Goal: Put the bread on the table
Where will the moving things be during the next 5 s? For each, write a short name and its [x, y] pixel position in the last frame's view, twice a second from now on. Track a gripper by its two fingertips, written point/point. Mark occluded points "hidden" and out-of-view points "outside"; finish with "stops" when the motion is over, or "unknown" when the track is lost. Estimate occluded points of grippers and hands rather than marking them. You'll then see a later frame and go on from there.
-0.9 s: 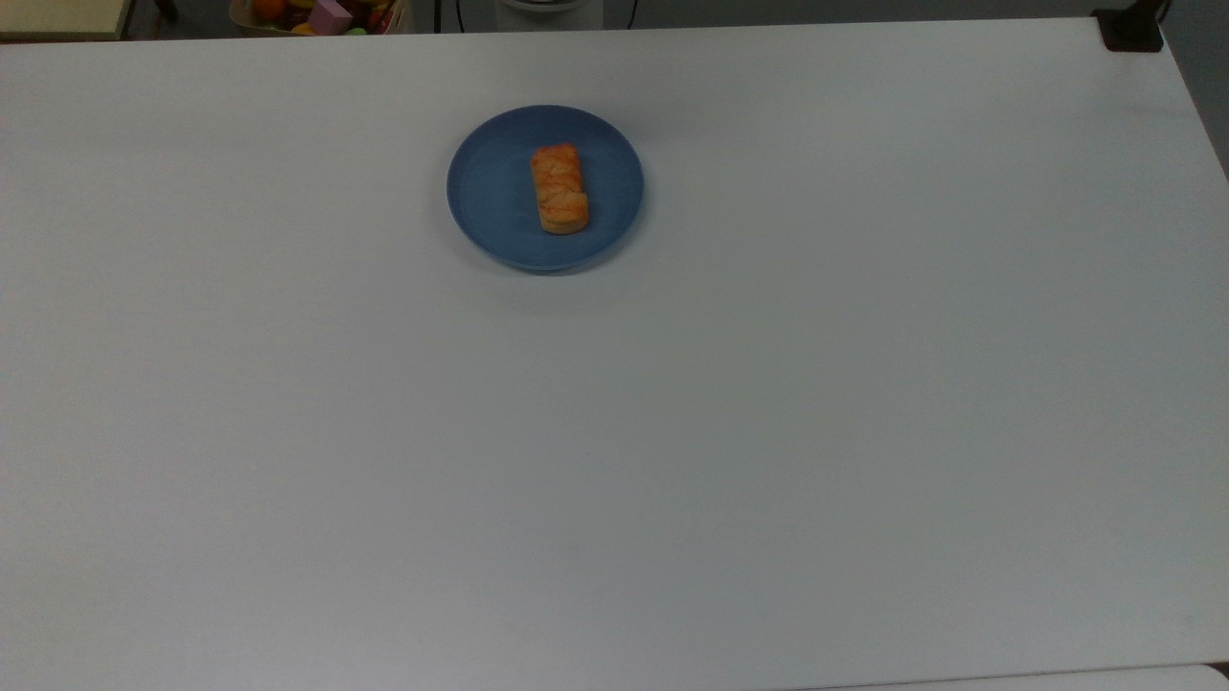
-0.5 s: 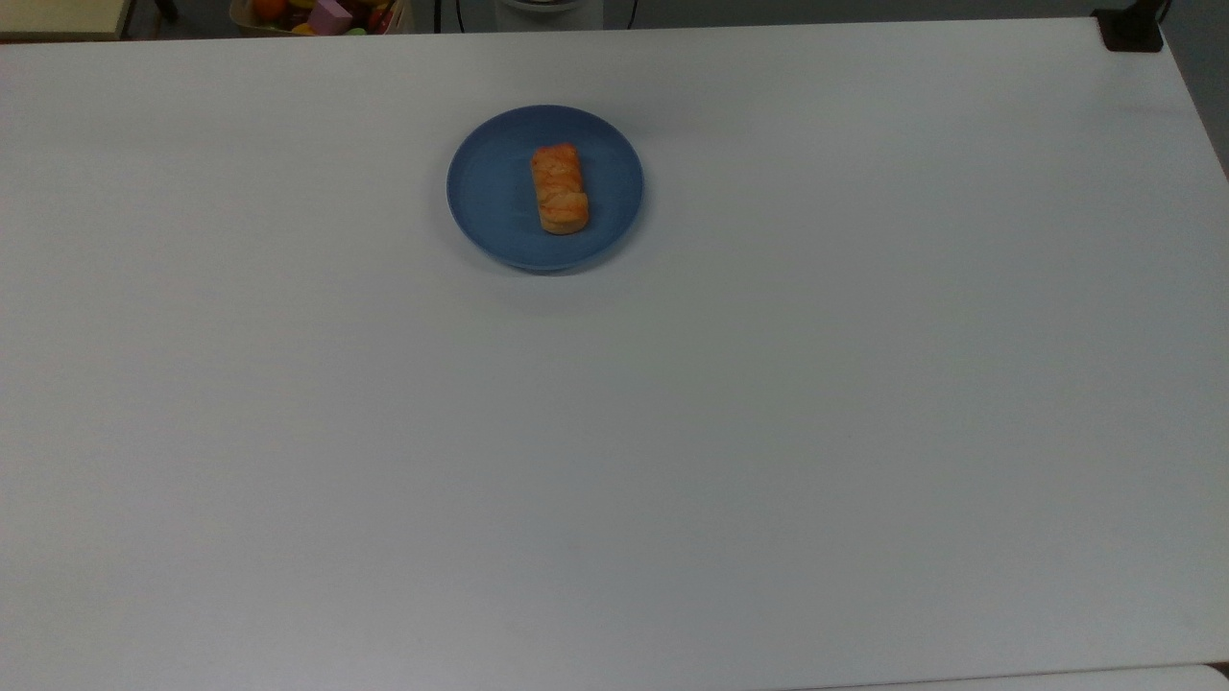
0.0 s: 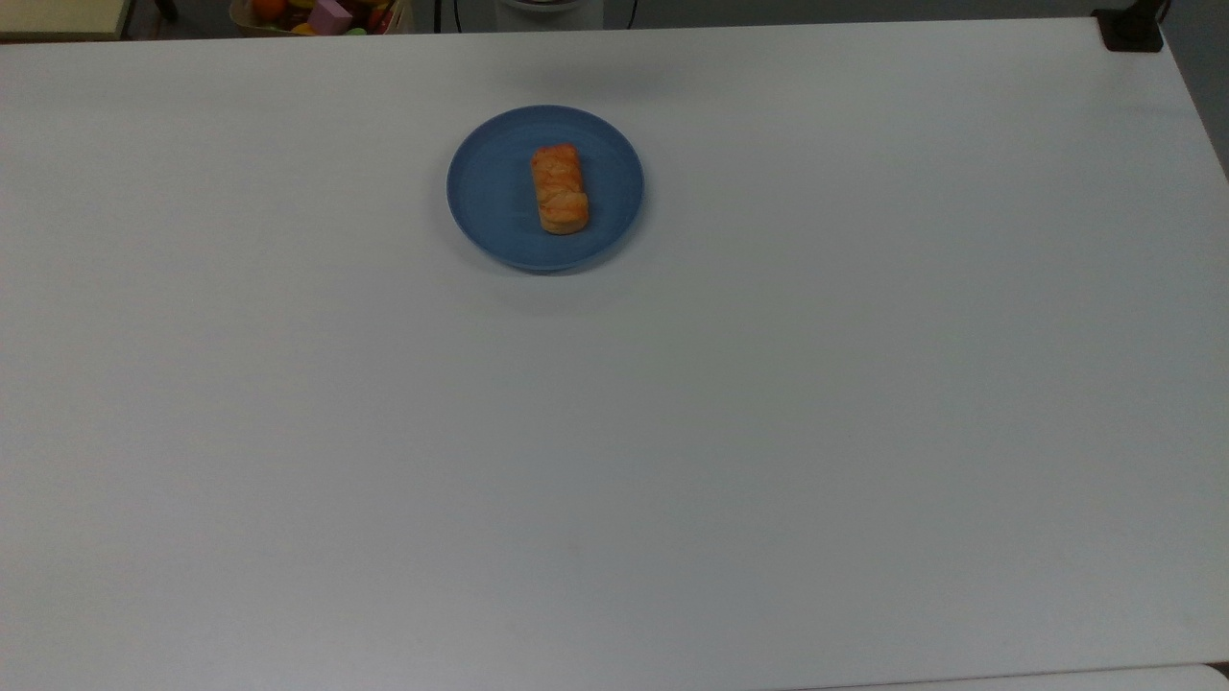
golden bread loaf: [559, 188] [559, 188] [559, 188] [559, 188] [559, 188] [558, 188] [549, 190] [549, 187] [542, 146] [531, 89] [631, 90]
black robot gripper: outside outside [466, 83]/[562, 77] [492, 149]/[581, 143] [505, 173]/[590, 172] [509, 194]/[588, 194] [528, 194]/[571, 194] [528, 191]/[568, 191] [519, 144]/[562, 144] [506, 81]/[553, 81] [604, 82]/[654, 82]

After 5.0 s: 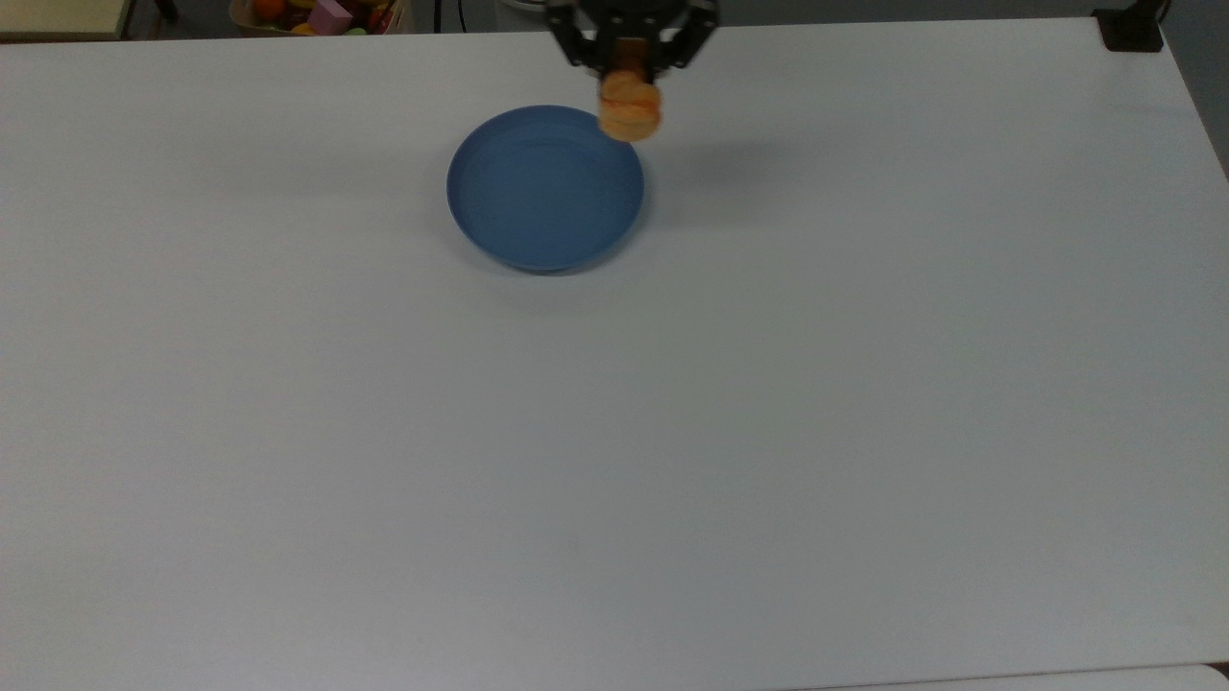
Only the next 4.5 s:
golden bread loaf: [628, 88] [813, 155] [912, 205] [946, 230] [955, 195] [963, 179] stops
black robot gripper: [601, 81]/[651, 81] [784, 162]/[834, 149] [884, 212]/[936, 201] [921, 236]/[971, 224] [928, 201]/[978, 189] [929, 182]/[990, 175] [916, 168]/[999, 166] [868, 122]/[962, 120] [665, 90]/[775, 89] [497, 38]/[616, 40]

